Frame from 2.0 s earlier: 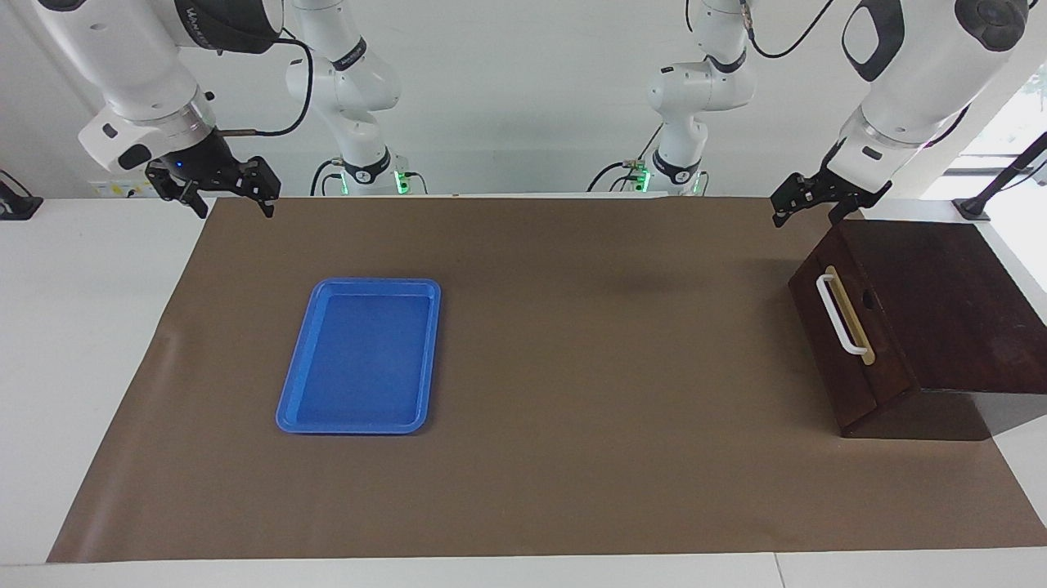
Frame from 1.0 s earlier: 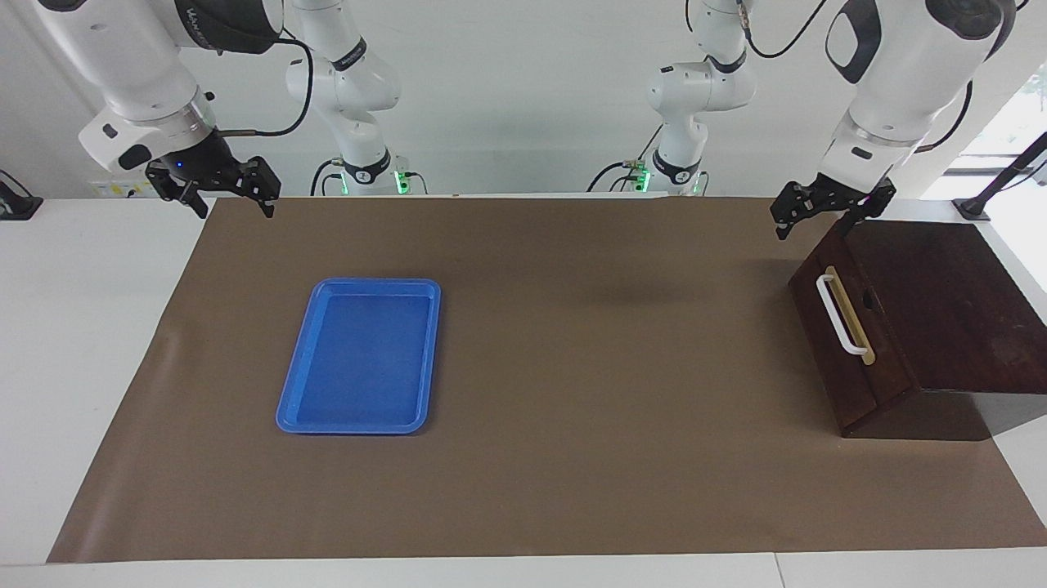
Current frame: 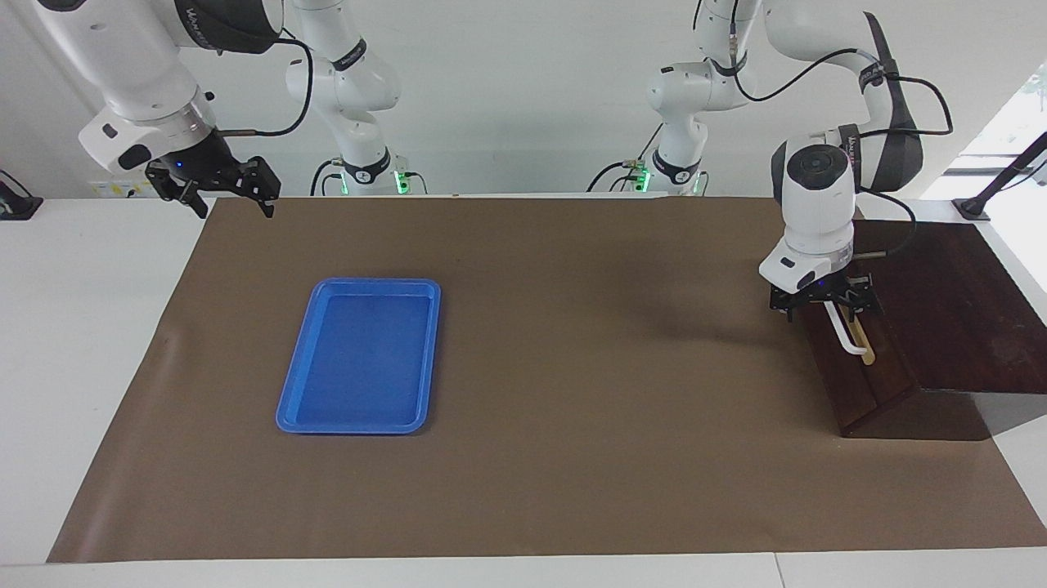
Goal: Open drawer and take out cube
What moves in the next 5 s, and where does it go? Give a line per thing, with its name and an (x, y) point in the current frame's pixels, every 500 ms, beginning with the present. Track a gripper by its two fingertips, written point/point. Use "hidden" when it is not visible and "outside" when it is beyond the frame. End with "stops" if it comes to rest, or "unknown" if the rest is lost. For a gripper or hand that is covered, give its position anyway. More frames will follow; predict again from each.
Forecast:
wooden drawer with white handle: (919, 322) (919, 322) (893, 321) (850, 320) (828, 320) stops
yellow cube: hidden hidden hidden (805, 292) (799, 292) (797, 292) (797, 294) (797, 296) (798, 295) (802, 282) (731, 260)
robot's left gripper: (795, 319)/(851, 317) (795, 325)/(849, 325) (786, 330)/(840, 330) (710, 329)/(761, 329) (694, 328)/(743, 327) (719, 322)/(773, 315) (811, 313)/(854, 295) (791, 304)/(830, 287) (791, 306)/(821, 292) (808, 299)/(831, 289) (739, 259)/(753, 241)
robot's right gripper: (206, 213)/(268, 212) (206, 213)/(268, 212) (206, 213)/(268, 212) (206, 213)/(268, 212) (206, 213)/(268, 212) (206, 213)/(268, 212) (212, 214)/(273, 212) (250, 209)/(304, 213) (290, 203)/(335, 216) (381, 213)/(412, 238) (496, 246)/(513, 278)

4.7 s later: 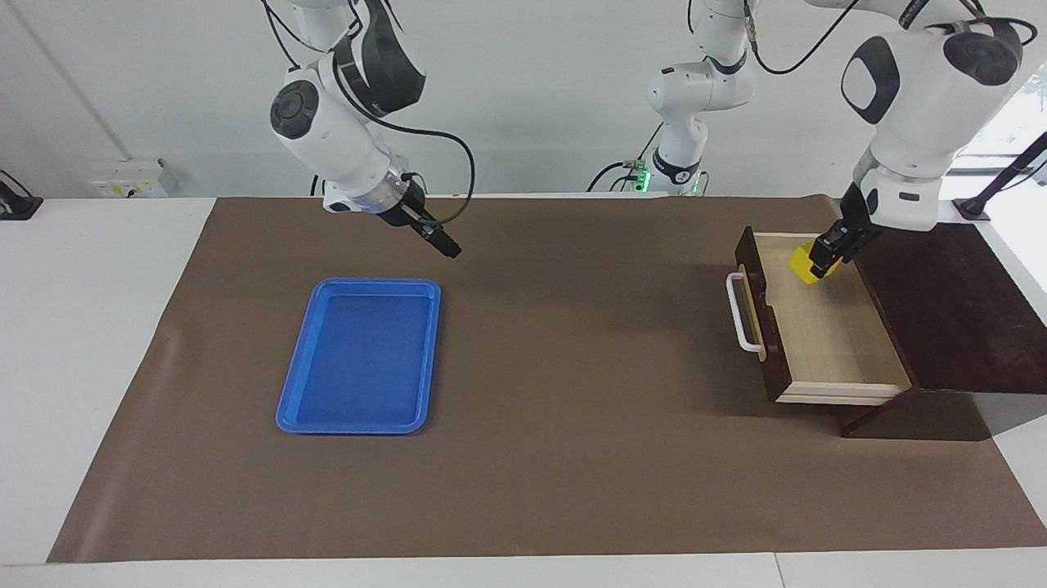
yellow cube: (810, 263) (673, 258) (600, 258) (562, 261) (555, 260) (555, 261) (554, 263) (536, 276) (509, 295) (483, 313) (456, 332)
robot's left gripper: (819, 273)/(841, 259) (680, 261)/(685, 240) (614, 272)/(609, 250) (577, 270)/(572, 250) (570, 269)/(565, 249) (572, 270)/(567, 250) (577, 275)/(571, 250) (694, 318)/(686, 281) (748, 344)/(746, 305) stops
robot's right gripper: (430, 226)/(457, 254) (521, 255)/(530, 290) (535, 254)/(544, 288) (537, 254)/(546, 288) (546, 254)/(555, 286) (552, 262)/(557, 283) (554, 264)/(557, 284) (506, 289)/(504, 312) (420, 340)/(415, 366) (408, 362)/(405, 387) (403, 365)/(402, 389)

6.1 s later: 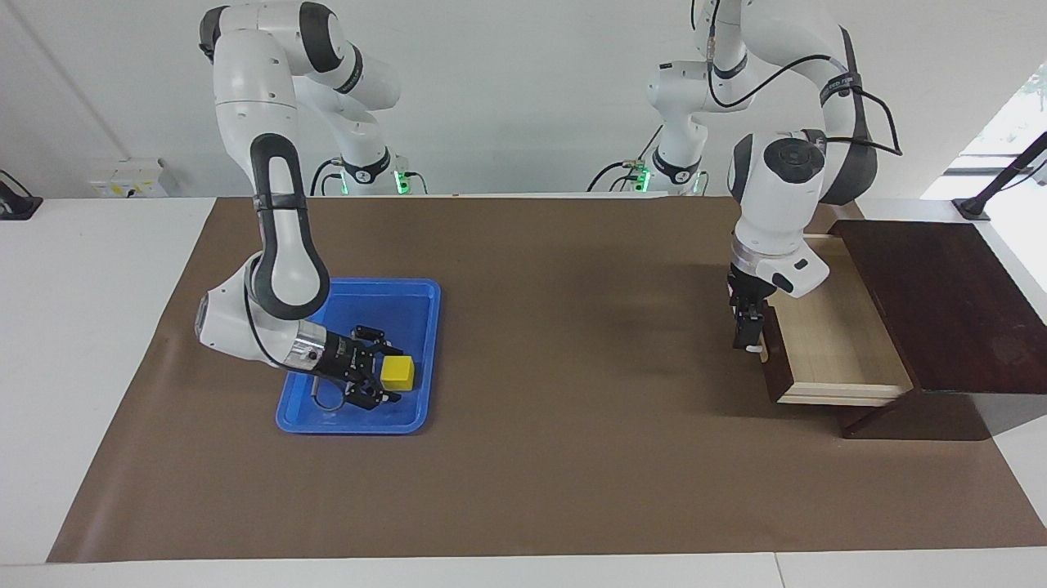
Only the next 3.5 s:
wooden drawer with white handle: (826, 320) (828, 320) (890, 322) (916, 322) stops
robot's left gripper: (741, 346)/(737, 308) (755, 348)/(751, 309) (828, 346)/(824, 307) (852, 342)/(847, 304) (852, 342)/(849, 303) (813, 319)/(825, 281) (775, 247)/(814, 225) (759, 255)/(806, 243)
robot's right gripper: (401, 357)/(399, 398) (397, 331)/(393, 374) (349, 245)/(369, 275) (277, 202)/(329, 207) (232, 210)/(294, 205) (232, 227)/(292, 223) (227, 209)/(287, 205) (228, 209)/(287, 204)

